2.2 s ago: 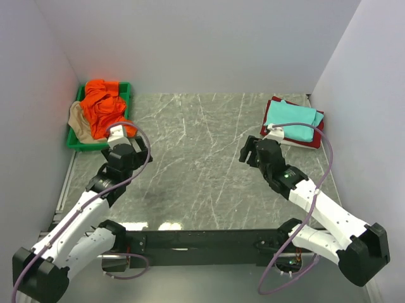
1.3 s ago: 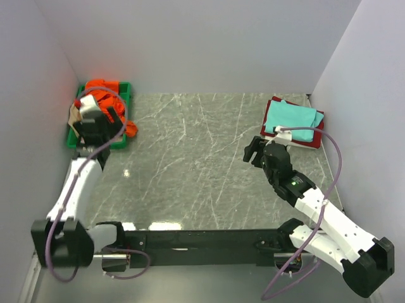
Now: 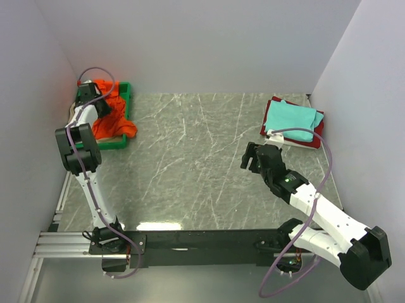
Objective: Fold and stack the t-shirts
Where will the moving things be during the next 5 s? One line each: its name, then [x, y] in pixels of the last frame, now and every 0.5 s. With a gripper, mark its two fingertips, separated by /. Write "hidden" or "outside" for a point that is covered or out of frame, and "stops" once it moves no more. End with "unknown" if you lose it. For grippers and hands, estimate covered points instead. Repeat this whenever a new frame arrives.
orange t-shirt: [106, 110] [106, 102] [134, 98] [160, 105] [181, 131] [194, 147] stops
robot's left gripper: [109, 112]/[109, 112] [91, 80]/[91, 80] [102, 33]/[102, 33] [146, 62]/[154, 64] [141, 154]/[155, 148] [159, 161]/[171, 158] [174, 158]/[184, 156] [174, 163]/[182, 162] [175, 163]/[179, 163] [175, 163]/[177, 163] [164, 166]/[172, 165]
robot's right gripper: [244, 157]/[260, 160] [241, 156]/[258, 159] [241, 155]/[257, 158] [246, 155]/[262, 158] [241, 168]/[256, 171] [228, 168]/[241, 170] [215, 171]/[224, 172] [208, 171]/[213, 172] [208, 171]/[210, 172] [208, 172]/[208, 172] [217, 166]/[217, 166]

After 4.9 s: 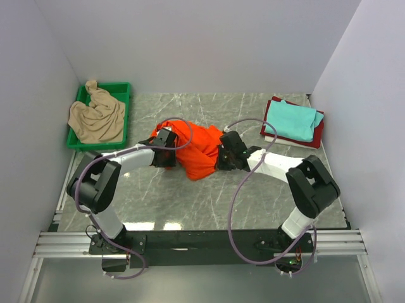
orange t-shirt: [196, 146] [197, 146] [197, 146] [196, 140] [191, 121] [184, 144] [190, 112] [193, 93] [188, 137] [194, 177] [199, 185]
robot's left gripper: [165, 165]/[173, 164] [168, 167]/[174, 167] [173, 165]/[176, 165] [148, 132]/[148, 132] [70, 90]/[70, 90] [79, 61]/[79, 61] [115, 63]/[115, 63] [41, 45]/[41, 45] [68, 33]/[68, 33] [148, 122]/[163, 120] [156, 133]/[171, 130]
robot's right gripper: [216, 167]/[216, 167] [221, 168]/[221, 168] [221, 169]/[221, 169] [234, 135]/[234, 135] [292, 100]/[292, 100] [287, 91]/[287, 91] [273, 84]/[273, 84] [332, 75]/[332, 75] [325, 76]/[325, 76] [279, 125]/[286, 127] [266, 124]/[278, 127]

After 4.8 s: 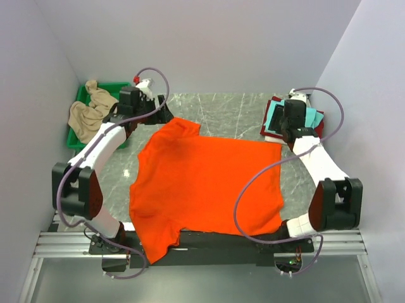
orange t-shirt: [199, 185] [199, 185] [200, 179] [200, 169] [199, 157] [199, 157] [199, 155] [199, 152] [201, 149] stops
robot's left gripper: [157, 118]/[172, 117] [155, 157]/[171, 153] [158, 151]/[173, 146] [161, 136]/[176, 132] [161, 126]/[175, 122] [157, 136]/[172, 131] [157, 139]/[172, 135] [159, 131]/[174, 127] [157, 130]/[172, 125] [128, 160]/[142, 152] [128, 189]/[137, 182]
robot's right gripper: [273, 124]/[284, 126] [248, 151]/[258, 154] [240, 163]/[249, 167] [235, 149]/[244, 153] [231, 139]/[240, 142] [224, 147]/[233, 149] [225, 161]/[235, 164] [228, 157]/[237, 160] [230, 149]/[239, 151] stops

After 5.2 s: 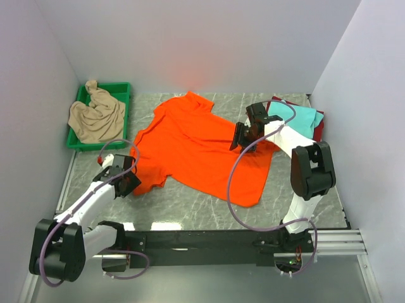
robot's left gripper: [129, 190]/[137, 184] [132, 191]/[137, 187] [136, 189]/[136, 189] [132, 174]/[132, 174] [129, 173]/[129, 173] stops
robot's right gripper: [230, 149]/[239, 152] [230, 149]/[239, 152] [231, 150]/[240, 153] [237, 177]/[247, 180] [246, 197]/[257, 201] [250, 203]/[254, 204] [251, 187]/[257, 189] [253, 206]/[258, 208] [251, 204]/[256, 206] [250, 198]/[255, 200] [256, 201]/[256, 201]

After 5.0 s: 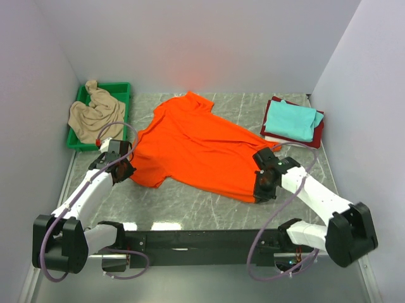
orange t-shirt: [201, 148] [201, 151] [201, 151] [201, 151] [201, 152] [201, 155] [201, 158] [203, 156] [205, 152] [206, 149] [207, 147]
robot's left gripper: [128, 173]/[128, 173] [128, 173]/[128, 173] [128, 173]/[128, 173] [128, 173]/[128, 173] [129, 174]/[129, 174] [124, 166]/[124, 166] [121, 168]/[121, 168] [138, 156]/[138, 156] [151, 132]/[151, 132] [154, 122]/[154, 122] [160, 115]/[160, 115]
robot's right gripper: [256, 202]/[256, 202] [252, 209]/[257, 210] [253, 217]/[260, 219] [251, 215]/[256, 216] [250, 218]/[250, 218] [253, 220]/[253, 220] [252, 224]/[252, 224] [248, 216]/[248, 216] [253, 204]/[253, 204] [257, 193]/[257, 193] [261, 192]/[261, 192]

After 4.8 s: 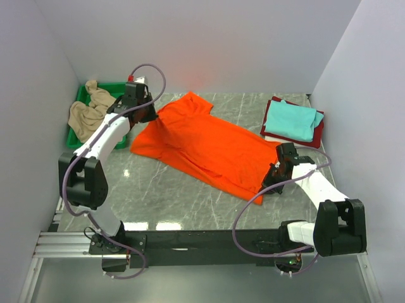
robot's left gripper: [157, 116]/[157, 116] [160, 113]/[160, 113] [161, 112]/[161, 112] [157, 110]/[171, 106] [142, 139]/[156, 135] [138, 149]/[150, 144] [137, 150]/[147, 146] [136, 152]/[145, 149] [137, 155]/[145, 152] [139, 150]/[141, 150] [139, 150]/[139, 150]
robot's right gripper: [260, 192]/[260, 192] [264, 189]/[264, 189] [266, 184]/[266, 184] [263, 177]/[271, 181] [258, 190]/[266, 195] [259, 198]/[265, 201] [259, 199]/[260, 199] [260, 199]/[260, 199] [260, 199]/[260, 199] [260, 199]/[260, 199] [263, 201]/[263, 201]

